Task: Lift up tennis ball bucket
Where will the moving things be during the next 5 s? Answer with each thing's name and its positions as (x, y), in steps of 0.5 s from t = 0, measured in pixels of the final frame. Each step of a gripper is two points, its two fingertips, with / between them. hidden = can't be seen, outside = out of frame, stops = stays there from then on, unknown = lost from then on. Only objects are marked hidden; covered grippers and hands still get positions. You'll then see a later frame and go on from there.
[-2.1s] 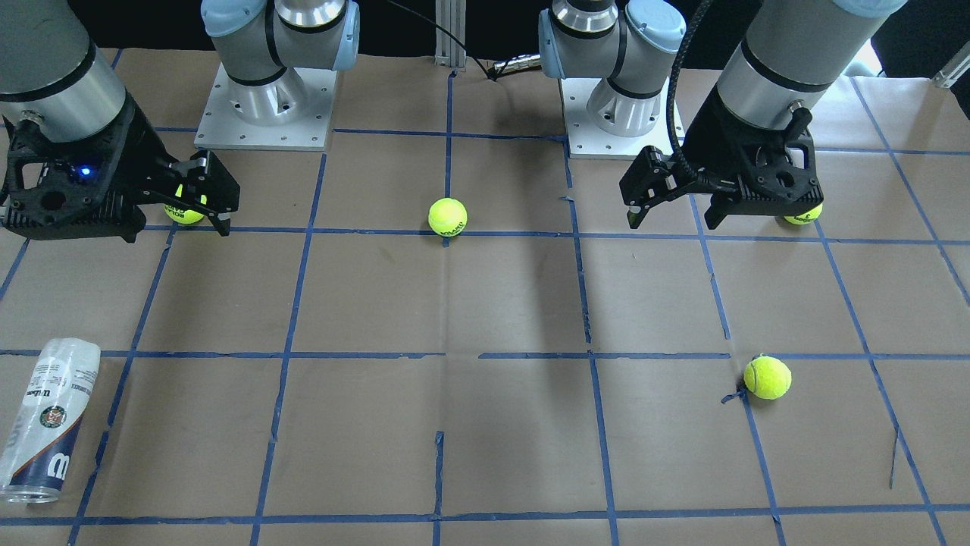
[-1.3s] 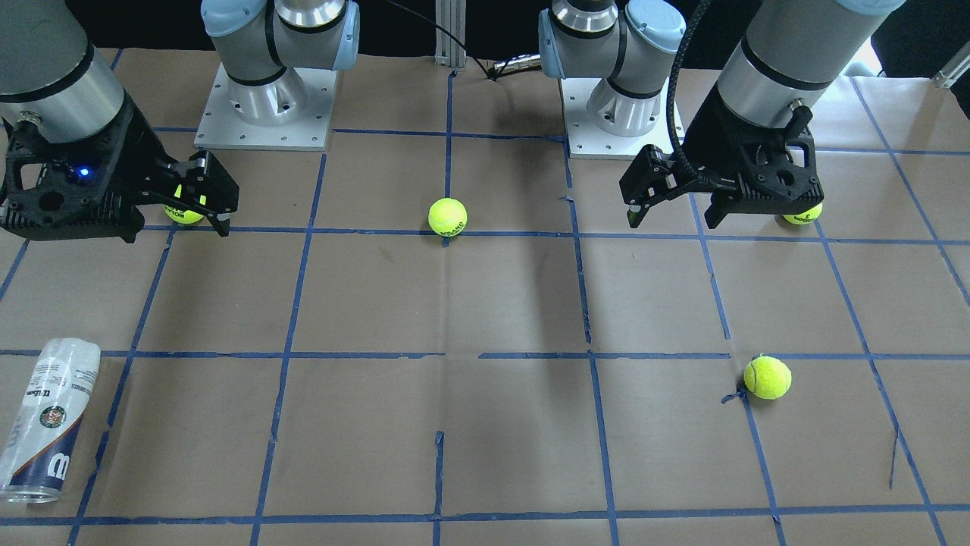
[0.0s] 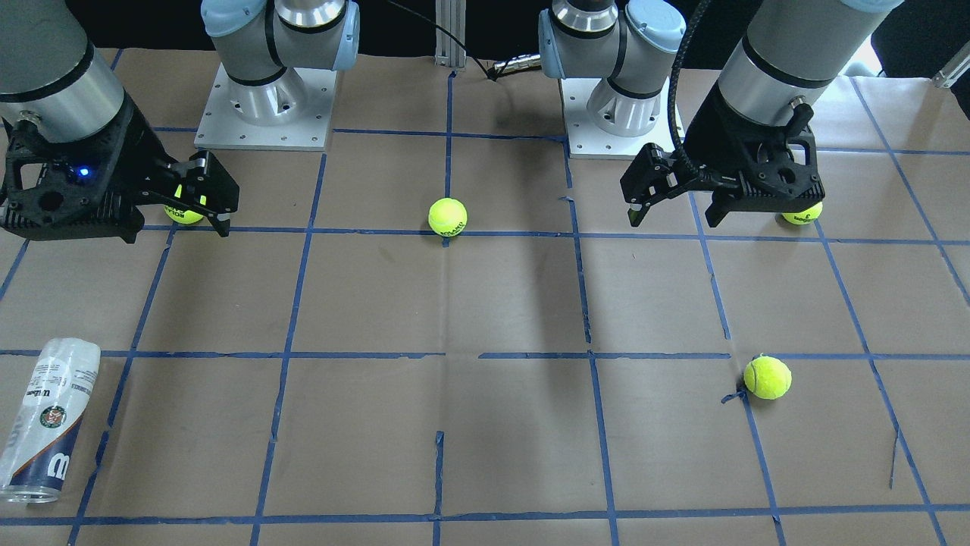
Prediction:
clear tennis ball can with white and blue label: (50, 420) (50, 420) (50, 420) (50, 420) (50, 420) (50, 420) (50, 420) (50, 420) (83, 425) (131, 432) (180, 438)
robot's right gripper: (223, 229)/(137, 235) (223, 229)/(137, 235) (222, 229)/(136, 235) (202, 238)/(115, 242) (118, 347)/(32, 343) (60, 452)/outside (38, 487)/outside (61, 482)/outside (61, 471)/outside (43, 474)/outside (134, 475)/(86, 496)

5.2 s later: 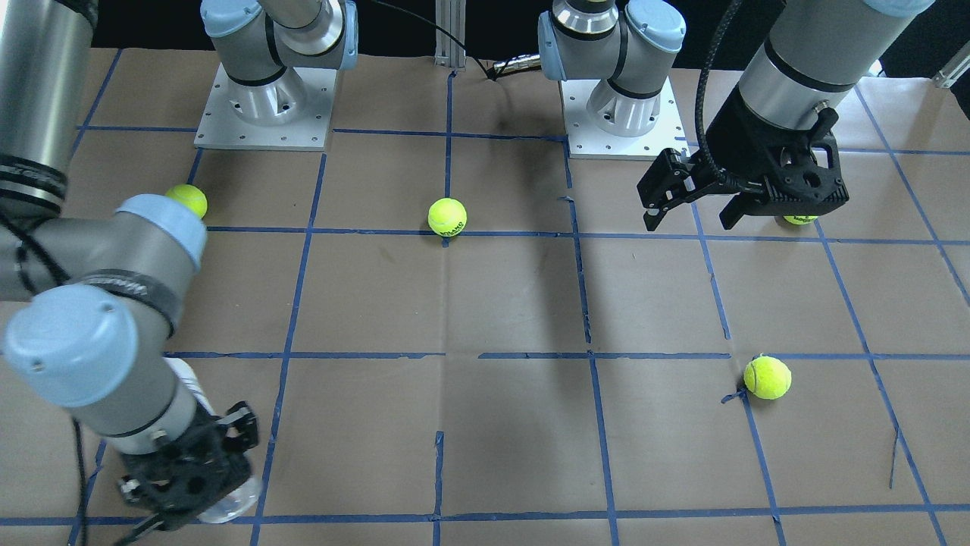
clear tennis ball can with white and blue label: (200, 441) (303, 419) (406, 397) (466, 384) (477, 380) (487, 376) stops
robot's left gripper: (721, 224)/(651, 226) (722, 224)/(652, 225) (724, 224)/(654, 225) (727, 224)/(657, 226) (730, 224)/(659, 224) (749, 230)/(680, 227) (707, 276)/(656, 269) (639, 336)/(600, 328) (589, 366)/(555, 352) (560, 374)/(531, 364) (532, 373)/(519, 368)
robot's right gripper: (236, 465)/(195, 493) (421, 419)/(403, 452) (487, 382)/(484, 413) (522, 360)/(524, 390) (523, 343)/(527, 389) (498, 346)/(496, 399) (418, 322)/(389, 380) (324, 293)/(262, 345) (315, 271)/(242, 308) (270, 216)/(191, 237) (240, 195)/(159, 205)

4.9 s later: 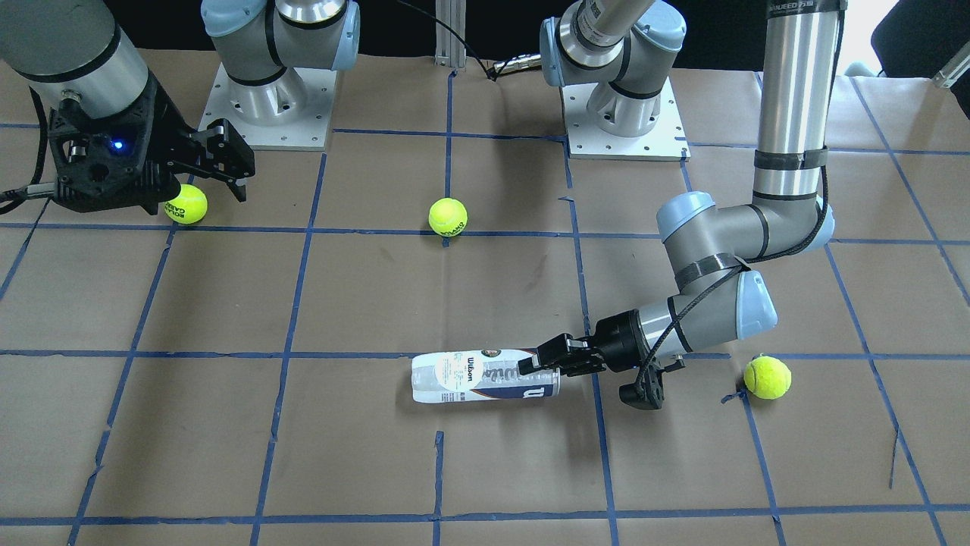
clear tennis ball can with white and blue label: (487, 376) (483, 375) (501, 381) (521, 392) (540, 408) (548, 417) stops
robot's left gripper: (536, 374)/(519, 368) (512, 363)/(511, 363) (513, 354)/(512, 353) (552, 376)/(549, 376) (553, 384)/(548, 383) (520, 395)/(516, 393) (516, 399)/(513, 398) (517, 406)/(510, 404) (548, 411)/(499, 395) (599, 329)/(526, 309) (692, 233)/(614, 224)

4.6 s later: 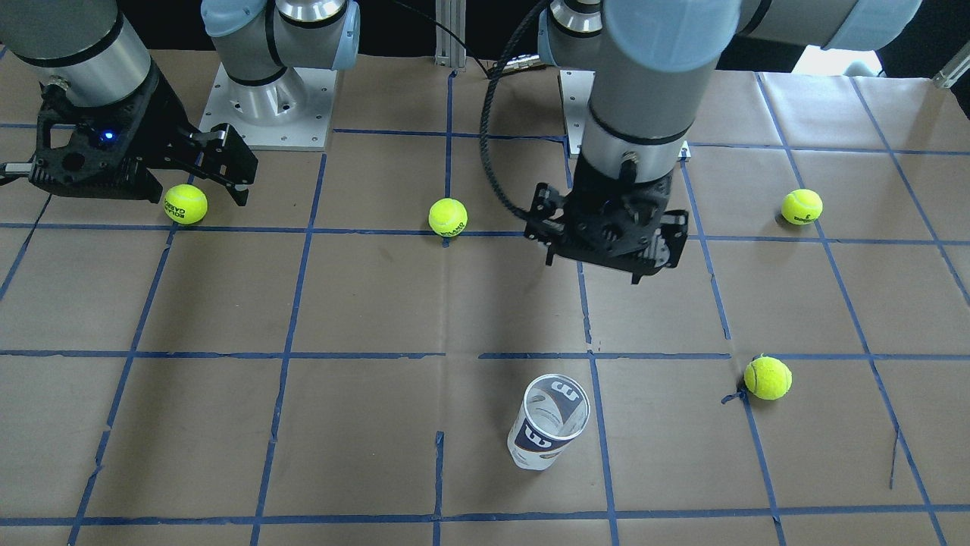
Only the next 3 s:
robot's left gripper: (626, 287)/(549, 270) (698, 223)/(623, 218) stops

